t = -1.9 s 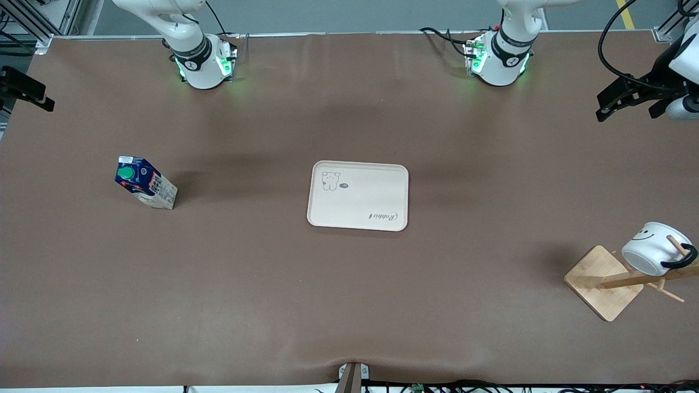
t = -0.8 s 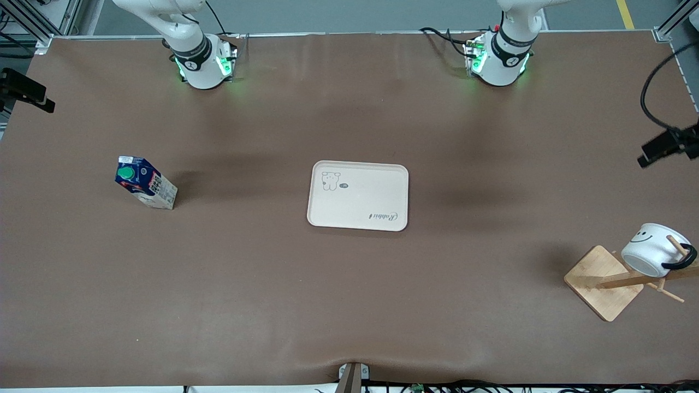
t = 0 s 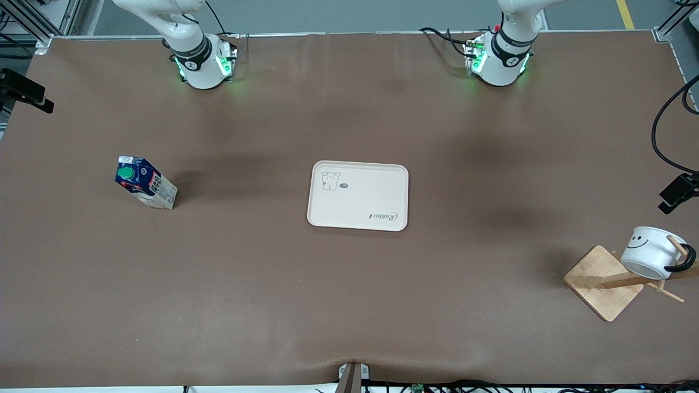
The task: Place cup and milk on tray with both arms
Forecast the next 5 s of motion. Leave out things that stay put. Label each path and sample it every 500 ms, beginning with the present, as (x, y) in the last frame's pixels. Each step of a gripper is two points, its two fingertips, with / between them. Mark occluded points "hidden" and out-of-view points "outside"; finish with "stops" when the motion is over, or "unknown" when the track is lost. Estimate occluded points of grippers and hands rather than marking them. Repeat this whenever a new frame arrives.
white smiley cup with black handle: (655, 253) (657, 251) (657, 251) (658, 251) (660, 248) (661, 248) (629, 241) (571, 223) (513, 205) (441, 188) (405, 175)
robot's left gripper: (664, 210)/outside (672, 220)/outside (658, 233)/(685, 227) (647, 244)/(670, 240) (642, 247)/(655, 245) (636, 248)/(639, 248) (632, 242)/(634, 242) (604, 216)/(606, 216) (505, 197)/(507, 197) (422, 182)/(424, 181) (387, 176)/(389, 176)
robot's right gripper: (3, 107)/(51, 108) (1, 107)/(49, 109) (3, 108)/(51, 109) (2, 108)/(49, 109) (1, 108)/(49, 109) (3, 110)/(50, 111) (11, 118)/(57, 120) (38, 141)/(81, 142) (51, 156)/(89, 159) (83, 170)/(117, 172) (101, 169)/(133, 171)

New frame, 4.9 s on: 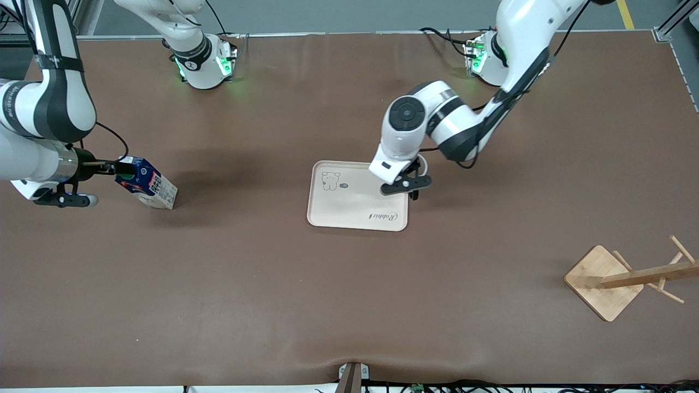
white smiley cup with black handle: (408, 174) (391, 180) (391, 185) stops
blue and white milk carton: (146, 182) (146, 182) (146, 182) (154, 168) (205, 151) (258, 158) (309, 172) (323, 178) stops
robot's left gripper: (391, 176)/(393, 175) (375, 182)/(377, 181) (370, 188)/(384, 185) (389, 210)/(420, 199) (450, 205)/(488, 193) (530, 190)/(574, 181) (562, 179)/(610, 170) (600, 149)/(650, 145) (600, 132)/(651, 128) (605, 128)/(655, 125) (616, 129)/(666, 125)
robot's right gripper: (99, 169)/(131, 170) (110, 171)/(141, 173) (118, 174)/(139, 176) (122, 161)/(140, 163) (180, 142)/(200, 144) (255, 142)/(274, 144) (300, 167)/(319, 168) (307, 170)/(326, 171) (301, 172)/(332, 172) (263, 155)/(298, 156) (194, 154)/(230, 162)

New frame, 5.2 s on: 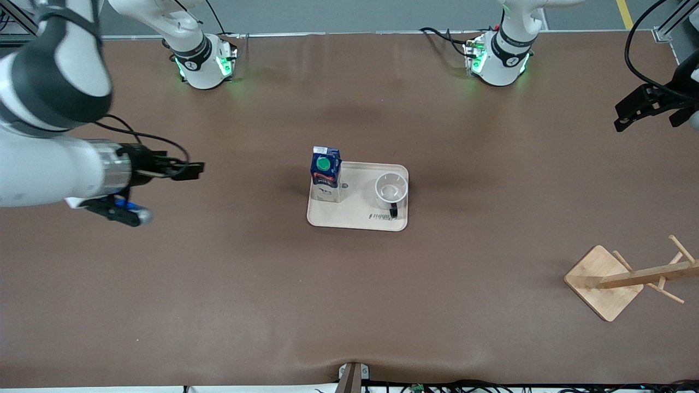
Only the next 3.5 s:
robot's right gripper: (168, 155)/(202, 166) (89, 153)/(125, 158) (24, 129)/(65, 132) (12, 124)/(53, 120) (23, 122)/(70, 120) stops

